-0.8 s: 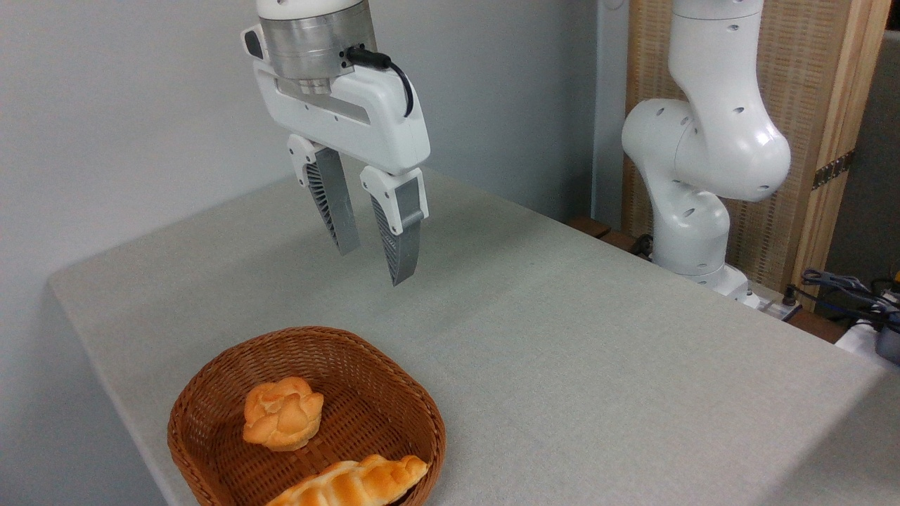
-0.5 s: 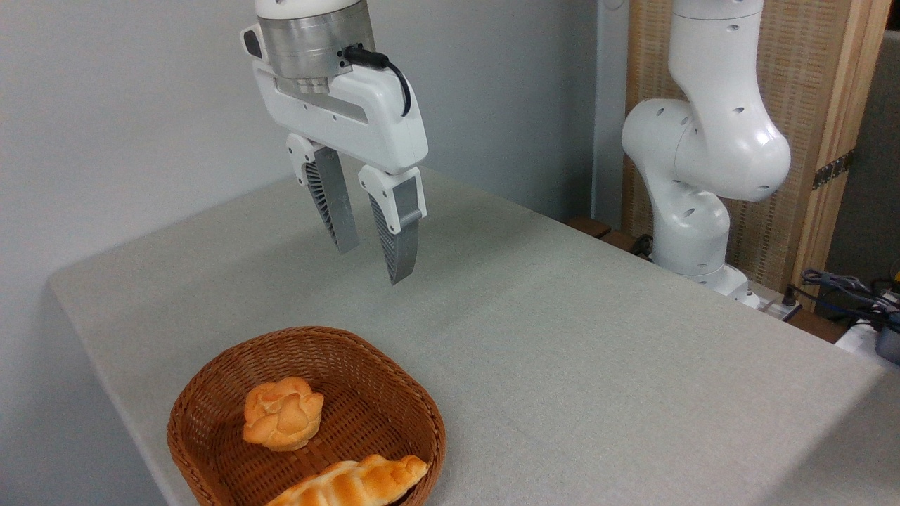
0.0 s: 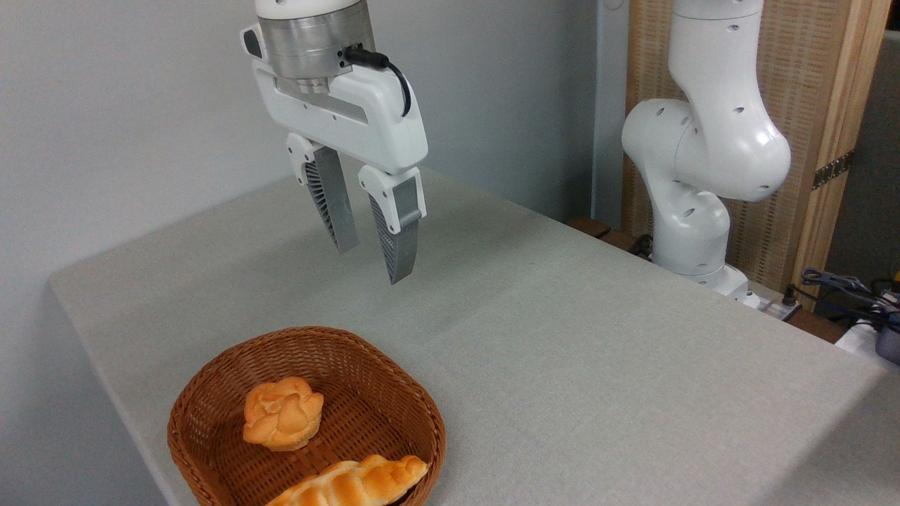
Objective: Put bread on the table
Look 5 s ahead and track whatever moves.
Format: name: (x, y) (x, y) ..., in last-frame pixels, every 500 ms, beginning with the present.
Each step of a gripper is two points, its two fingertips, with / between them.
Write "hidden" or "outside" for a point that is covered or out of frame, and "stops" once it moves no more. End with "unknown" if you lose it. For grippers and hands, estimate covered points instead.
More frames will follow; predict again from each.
round bread roll: (283, 413) (283, 413) (283, 413) (283, 413) (284, 414) (283, 414) (282, 413) (272, 384) (336, 324) (407, 296) (420, 299)
robot gripper: (349, 250)/(402, 280) (253, 275)/(292, 313) (255, 335)/(285, 373) (264, 371)/(283, 411) (271, 385)/(286, 424) (274, 391)/(284, 422) (274, 397)/(280, 417) (264, 369)/(270, 383) (324, 311)/(334, 322) (394, 285)/(405, 295) (398, 275)/(415, 288)

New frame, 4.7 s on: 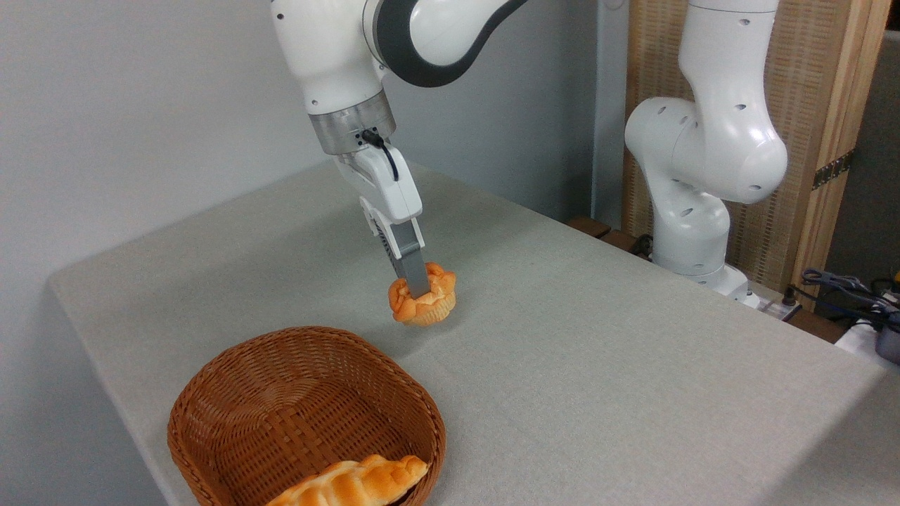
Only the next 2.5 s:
round bread roll: (423, 295) (418, 302) (413, 308) stops
robot gripper: (411, 285)/(420, 295) (390, 269)/(412, 284) (370, 252)/(404, 272) (354, 246)/(396, 268) (339, 242)/(387, 266) (330, 240)/(382, 264)

